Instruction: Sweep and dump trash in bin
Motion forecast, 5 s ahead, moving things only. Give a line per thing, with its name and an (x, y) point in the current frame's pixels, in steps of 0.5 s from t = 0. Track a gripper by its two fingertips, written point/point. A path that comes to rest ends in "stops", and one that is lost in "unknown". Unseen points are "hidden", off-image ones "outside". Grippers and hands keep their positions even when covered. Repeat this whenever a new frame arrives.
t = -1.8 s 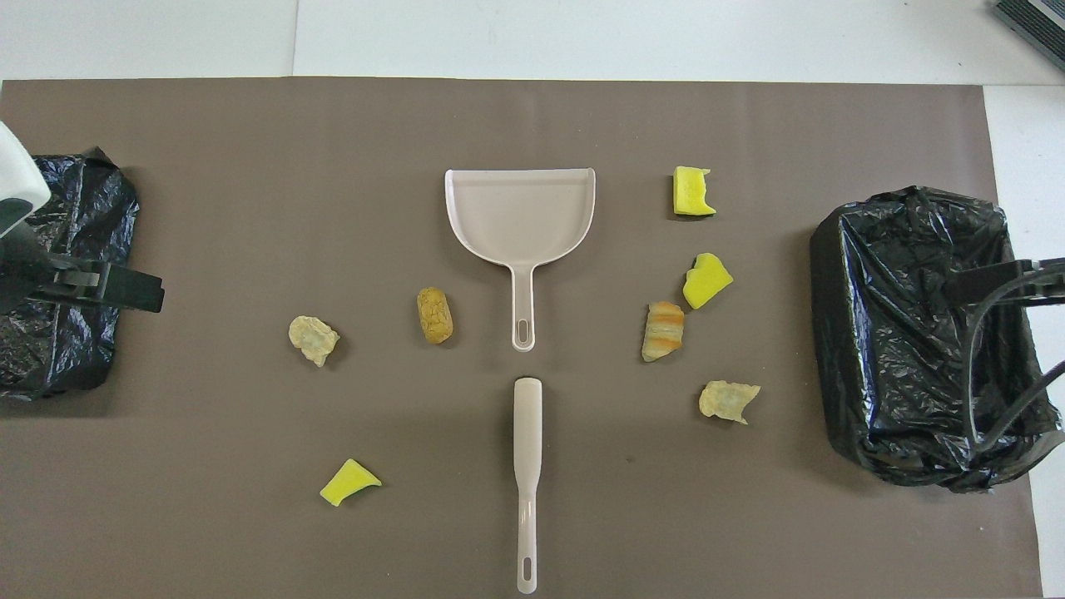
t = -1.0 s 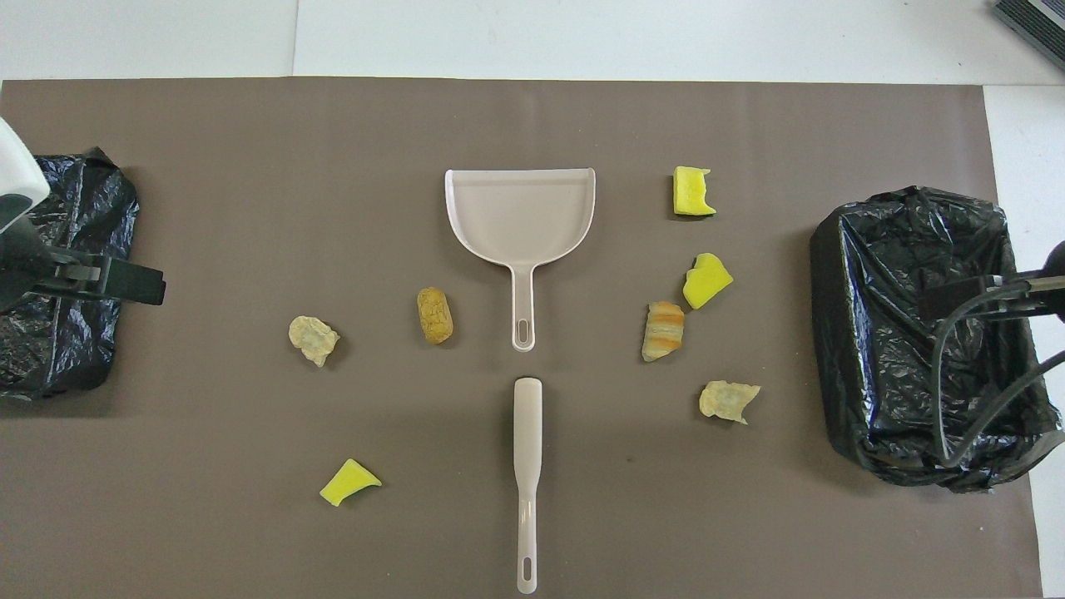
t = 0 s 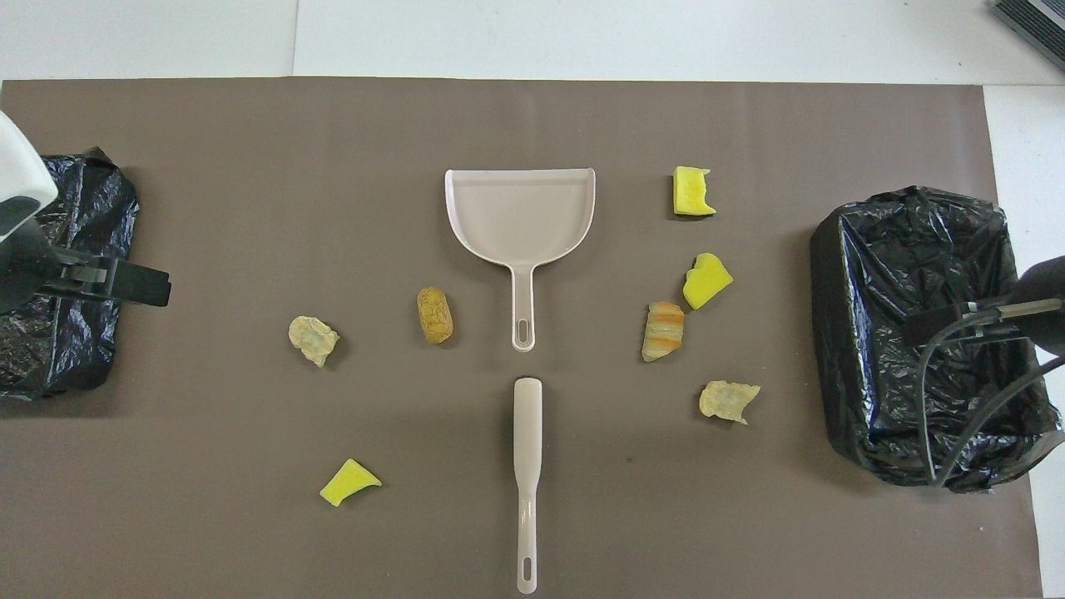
beige dustpan: (521, 230) (521, 230) (521, 230) (521, 230) (521, 230) (521, 230) (521, 230) (521, 230) (517, 222) (549, 194) (593, 164)
robot's left gripper: (160, 291)/(60, 279) (162, 292)/(62, 279) (149, 290)/(48, 279) (74, 283)/outside (85, 284)/outside (127, 290)/(24, 281) (127, 290)/(24, 282) (121, 290)/(17, 282) (126, 290)/(22, 282) (163, 298)/(60, 283) (253, 375)/(160, 351)
robot's right gripper: (999, 325)/(911, 334) (993, 330)/(906, 339) (984, 334)/(898, 342) (800, 296)/(723, 297) (652, 282)/(586, 285) (579, 302)/(516, 303) (563, 301)/(501, 303) (556, 315)/(500, 318) (545, 312)/(524, 314) (590, 266)/(571, 275) (674, 243)/(657, 255)

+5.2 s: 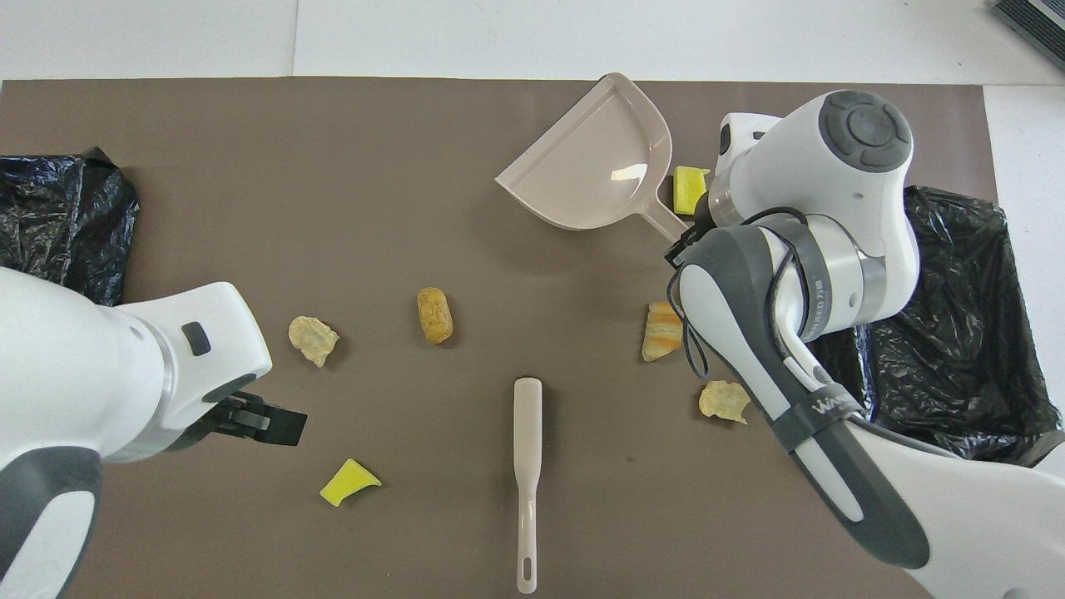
beige dustpan: (604, 166) (640, 171) (646, 180) (646, 181) (646, 181) (632, 198) (586, 255) (552, 305) (531, 316) (515, 313) (513, 313)
beige hand brush: (527, 476) (527, 476) (527, 476) (527, 476) (510, 467) (426, 426) (295, 378) (230, 359) (262, 358) (313, 363) (366, 372)
pale bread piece with striped crust: (313, 339) (313, 339) (313, 339) (313, 339) (313, 339) (313, 339) hidden (313, 339) (323, 339) (348, 336) (404, 341)
robot's left gripper: (283, 420)/(193, 395) (432, 456)/(352, 443) (564, 503)/(495, 492) (551, 525)/(495, 515) (528, 524)/(506, 521) (441, 474)/(422, 477) (308, 407)/(290, 415) (252, 392)/(235, 401) (280, 397)/(262, 404) (336, 401)/(319, 406) (382, 413)/(365, 415)
robot's right gripper: (691, 238)/(675, 252) (746, 224)/(734, 241) (754, 221)/(744, 240) (754, 221)/(744, 240) (754, 221)/(744, 240) (750, 223)/(740, 242) (697, 262)/(695, 283) (663, 277)/(666, 298) (643, 291)/(645, 312) (621, 297)/(622, 318) (620, 298)/(620, 319)

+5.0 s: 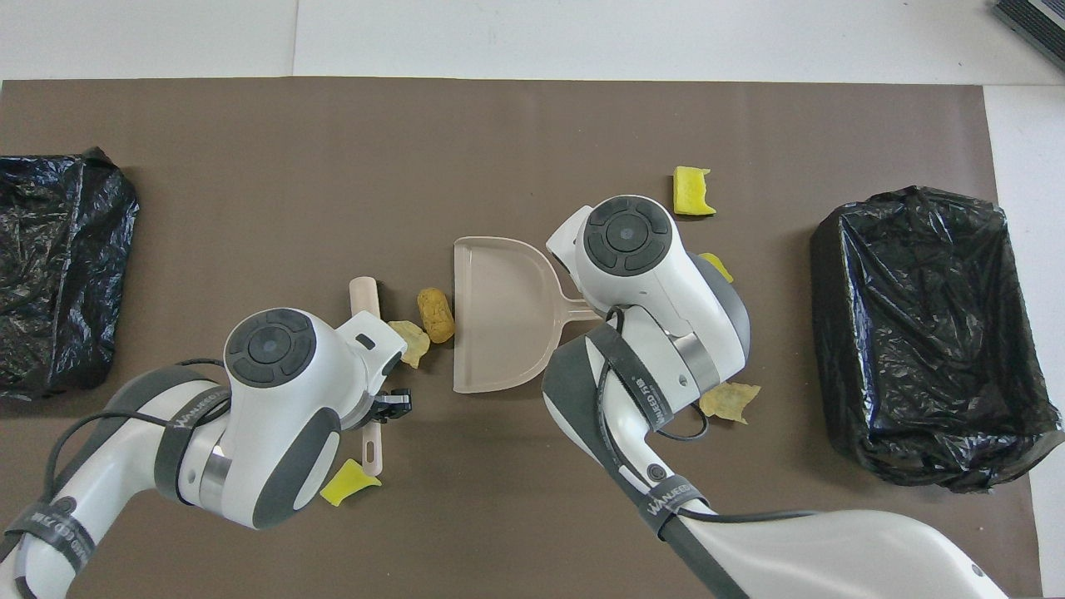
beige dustpan: (513, 313) (513, 313) (514, 303) (514, 303) (513, 306) (513, 306) (513, 306) (513, 306) (513, 306) (524, 294) (544, 272)
beige hand brush: (368, 373) (452, 379) (417, 444) (348, 535) (343, 555) (372, 513) (396, 397) (449, 347) (456, 349) (442, 388) (451, 456)
pale bread piece with striped crust: (406, 341) (482, 348) (501, 346) (501, 346) (504, 348) (504, 348) (504, 348) (504, 348) (504, 348) (512, 336) (526, 315)
brown nugget: (434, 314) (497, 305) (503, 295) (504, 295) (504, 298) (504, 298) (504, 298) (505, 298) (508, 298) (518, 286) (537, 265)
yellow-green sponge scrap: (349, 483) hidden hidden (349, 483) (350, 481) (359, 456) (388, 331) (447, 272) (475, 277) (505, 260) (526, 237)
robot's left gripper: (384, 413)/(367, 415) (461, 425)/(443, 424) (434, 490)/(414, 493) (375, 595)/outside outside (414, 548)/(400, 562) (438, 408)/(425, 420) (469, 391)/(452, 393) (478, 399)/(459, 398) (406, 419)/(387, 417) (425, 503)/(406, 500)
robot's right gripper: (620, 298)/(620, 319) (621, 298)/(621, 319) (623, 294)/(622, 315) (622, 293)/(622, 314) (622, 289)/(622, 310) (622, 289)/(622, 310) (622, 289)/(622, 310) (622, 290)/(623, 310) (622, 290)/(623, 310) (622, 289)/(623, 310) (644, 277)/(642, 298)

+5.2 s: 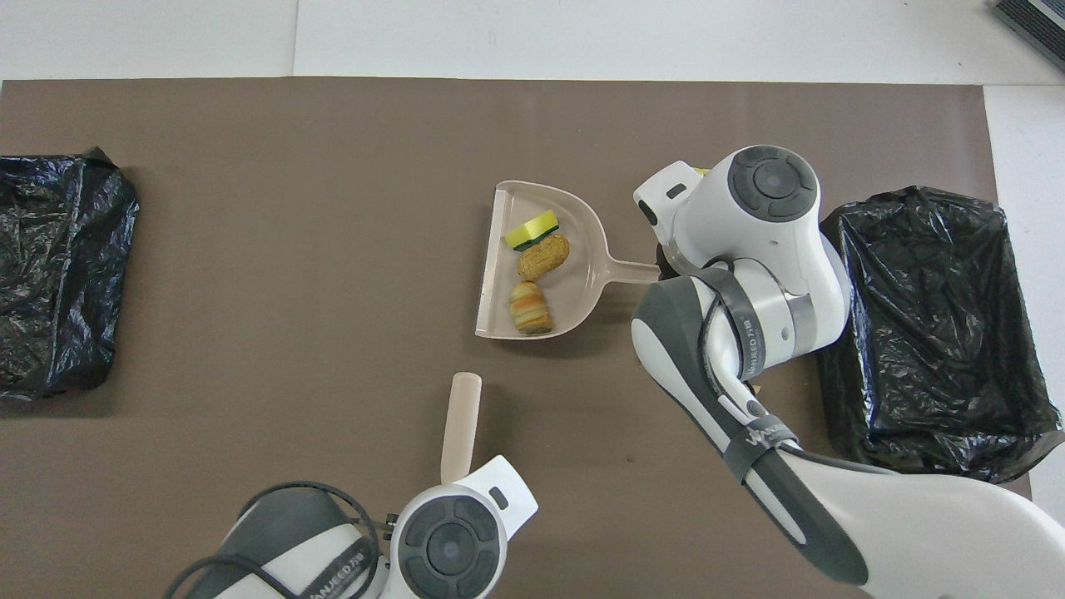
beige dustpan: (551, 265) (657, 220) (821, 233) (943, 286) (984, 319) (978, 322) (978, 316) (980, 309) (921, 284) (709, 210) (565, 183)
beige hand brush: (454, 478) (492, 526) stops
pale bread piece with striped crust: (531, 308) (627, 268) (788, 279) (914, 335) (957, 368) (931, 369) (880, 366) (874, 368) stops
brown nugget: (543, 258) (652, 215) (814, 226) (934, 279) (958, 312) (917, 314) (884, 310) hidden hidden (900, 311) (900, 311)
yellow-green sponge scrap: (532, 230) (644, 185) (803, 198) (917, 250) (943, 283) (907, 284) (873, 278) (873, 282) (871, 285) hidden (869, 285)
robot's left gripper: (454, 530)/(435, 528) (502, 576)/(484, 576) (499, 567)/(478, 569) (520, 546)/(461, 549) (448, 422)/(374, 416) (272, 343)/(179, 327) (198, 323)/(97, 309) (152, 287)/(52, 279) (142, 310)/(39, 301) stops
robot's right gripper: (661, 268)/(659, 288) (781, 244)/(776, 265) (949, 256)/(946, 277) outside outside outside outside outside outside (791, 292)/(766, 308) (572, 285)/(548, 287)

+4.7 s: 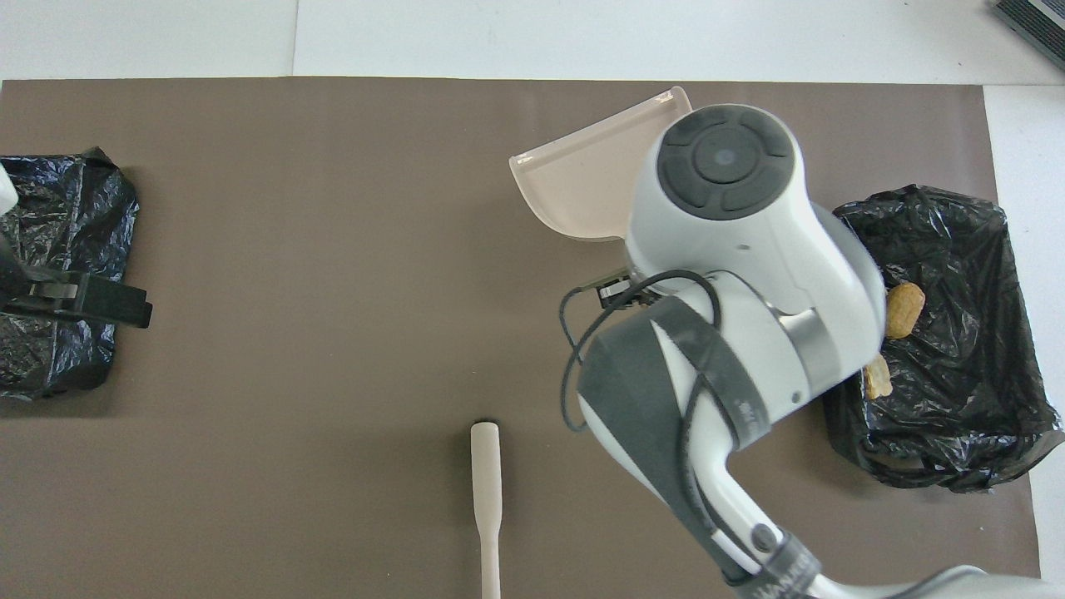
beige dustpan: (619, 178) (520, 186) (478, 223) (484, 244) (484, 246) (484, 246) (484, 246) (484, 246) (484, 246) (484, 246) (480, 236)
robot's left gripper: (140, 314)/(38, 305) (139, 314)/(36, 305) (139, 314)/(36, 305) (139, 314)/(36, 305) (139, 316)/(36, 308) (141, 323)/(38, 315) (266, 263)/(173, 249) (476, 285)/(406, 276) (511, 322)/(450, 316) (501, 317)/(461, 313) (481, 309)/(461, 305)
robot's right gripper: (667, 288)/(642, 296) (535, 291)/(511, 292) (490, 321)/(468, 321) (492, 333)/(471, 332) (499, 333)/(462, 331) (533, 355)/(462, 355) (508, 486)/(433, 491) (515, 570)/(447, 571) (528, 589)/(461, 590) (524, 584)/(464, 586) (498, 571)/(481, 571)

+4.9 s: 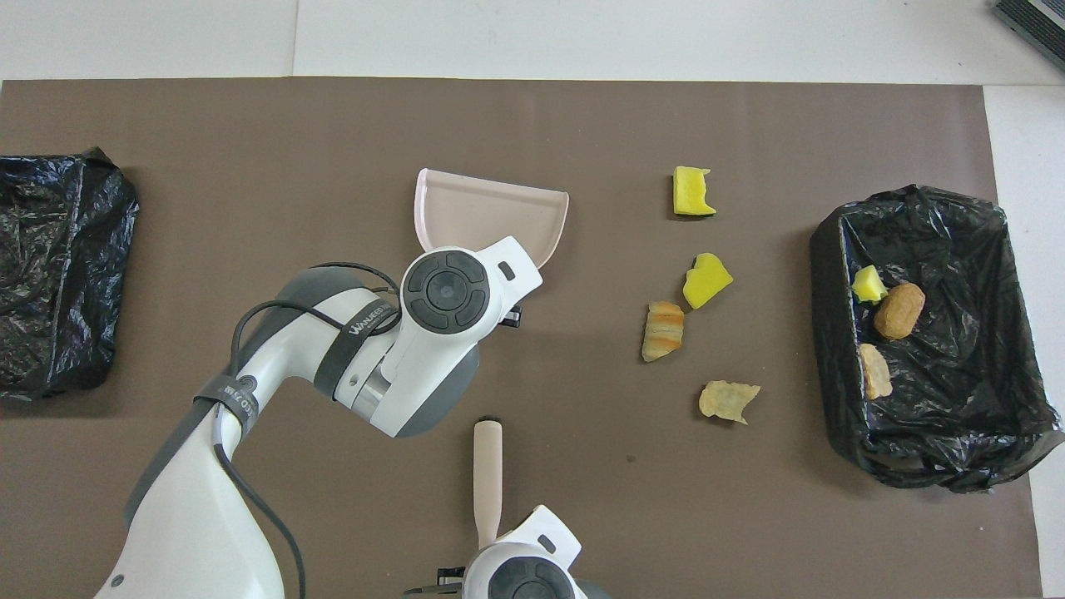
beige dustpan: (483, 236) (458, 233) (433, 230) (456, 262) (488, 302) (507, 329) (510, 338) stops
beige hand brush: (488, 521) (571, 486) (655, 451) hidden (770, 464) (741, 450) (680, 427) (621, 408) (637, 387) (723, 357) (785, 315)
orange-striped bread piece: (662, 329) (662, 329) (662, 329) (662, 329) (662, 329) (662, 329) (647, 317) (633, 303) stops
pale yellow dumpling scrap: (727, 401) (727, 401) (727, 401) hidden (726, 396) (700, 382) (641, 358) (581, 346) (553, 347) stops
robot's left gripper: (483, 310)/(463, 307) (427, 280)/(406, 271) (359, 280)/(347, 260) (362, 295)/(355, 274) (412, 323)/(408, 302) (426, 352)/(424, 330) (424, 355)/(422, 334) stops
robot's right gripper: (498, 573)/(480, 573) (525, 524)/(508, 522) (660, 508)/(640, 505) (773, 544)/(751, 543) (805, 541)/(785, 540) (766, 503)/(747, 504) (689, 467)/(672, 467) (626, 459)/(610, 457) (606, 446)/(590, 444) (743, 412)/(724, 416) (831, 346)/(814, 353)

